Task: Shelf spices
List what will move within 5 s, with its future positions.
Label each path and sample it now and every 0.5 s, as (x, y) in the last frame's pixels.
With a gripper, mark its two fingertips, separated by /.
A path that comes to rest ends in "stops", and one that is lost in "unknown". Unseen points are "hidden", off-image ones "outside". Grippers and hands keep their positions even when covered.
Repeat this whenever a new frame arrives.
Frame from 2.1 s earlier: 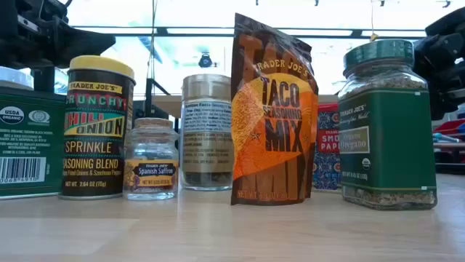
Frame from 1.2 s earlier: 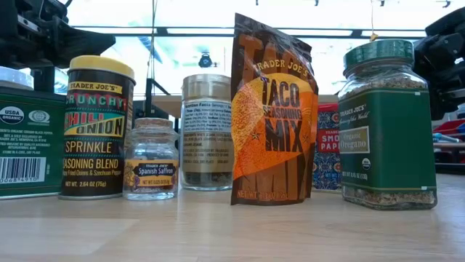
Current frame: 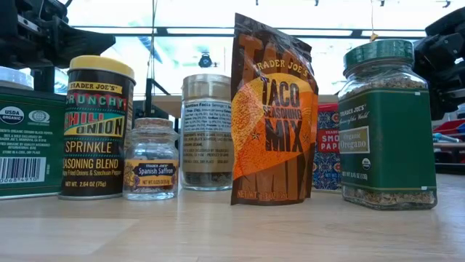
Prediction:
robot's right gripper: (373, 122)/(373, 122) (374, 122)/(373, 122) (373, 122)/(373, 122) (373, 122)/(373, 122) (373, 122)/(372, 122) (372, 122)/(371, 122) (375, 120)/(374, 120) (374, 119)/(374, 119) (369, 81)/(369, 81) (386, 25)/(386, 25) (383, 6)/(379, 9)

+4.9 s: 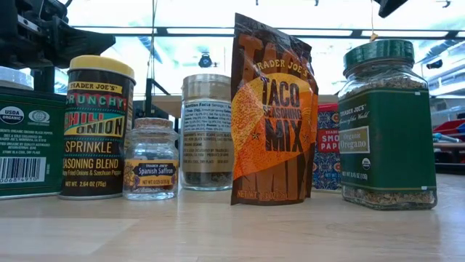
white spice bottle: hidden hidden hidden hidden hidden hidden hidden (353, 44) (335, 53) (316, 62) (315, 70)
robot's right gripper: (385, 14)/(383, 15) outside/(378, 5) (424, 42)/(359, 61) (425, 117)/(363, 120) (420, 138)/(366, 142) (402, 138)/(368, 141) (410, 134)/(376, 137) (365, 45)/(342, 58) (312, 24)/(305, 32) (308, 57)/(305, 64) (317, 71)/(310, 75)

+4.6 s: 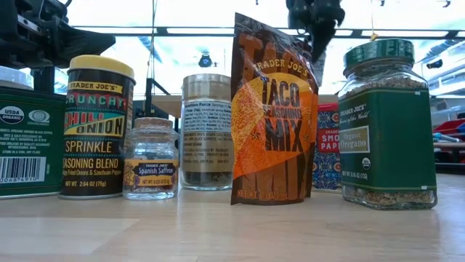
white spice bottle: (312, 63) (316, 72) (320, 80) stops
robot's right gripper: (313, 65)/(309, 70) (317, 73)/(311, 77) (319, 85)/(313, 89) (319, 84)/(313, 89) (320, 84)/(313, 90) (323, 85)/(316, 90) (323, 85)/(315, 91) (327, 66)/(319, 72) (345, 23)/(336, 40) outside/(316, 25) (357, 11)/(327, 38)

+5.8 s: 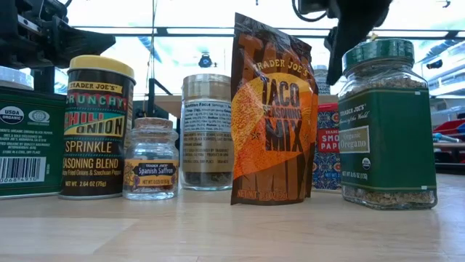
red and blue smoked paprika tin: (338, 148) (338, 148) (338, 148) (338, 148) (335, 147) (327, 148) (327, 148) (329, 148) (331, 148) (328, 89) (302, 36)
robot's right gripper: (334, 66)/(329, 84) (350, 91)/(341, 107) (342, 94)/(335, 112) (342, 106)/(337, 120) (340, 108)/(335, 125) (321, 97)/(320, 104) (329, 96)/(327, 107) (330, 129)/(330, 135) (335, 138)/(326, 143) (332, 116)/(324, 124) (300, 28)/(293, 42)

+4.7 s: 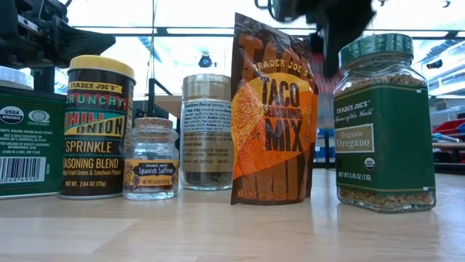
red and blue smoked paprika tin: (325, 49) (286, 26) hidden hidden hidden hidden hidden hidden hidden hidden hidden
robot's right gripper: (325, 72)/(315, 84) (286, 24)/(282, 35) (279, 51)/(277, 57) (280, 77)/(278, 82) (295, 83)/(291, 89) (289, 80)/(286, 87) (288, 80)/(284, 87) (287, 74)/(284, 81) (289, 34)/(288, 47) outside outside

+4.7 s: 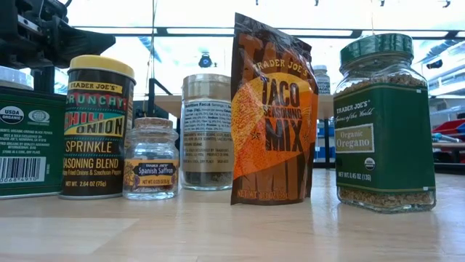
robot's left gripper: (114, 41)/(113, 40) (114, 41)/(113, 40) (114, 41)/(113, 40) (114, 41)/(113, 40) (114, 41)/(113, 40) (114, 41)/(113, 40) (114, 41)/(113, 40) (113, 31)/(112, 30) (123, 39)/(120, 30) (125, 38)/(120, 21) (133, 34)/(126, 17)
robot's right gripper: outside outside outside outside (270, 29)/(266, 43) (296, 60)/(299, 68) (332, 46)/(342, 54) outside/(409, 2) (425, 15)/(454, 30) (426, 15)/(455, 32) (410, 12)/(434, 31)

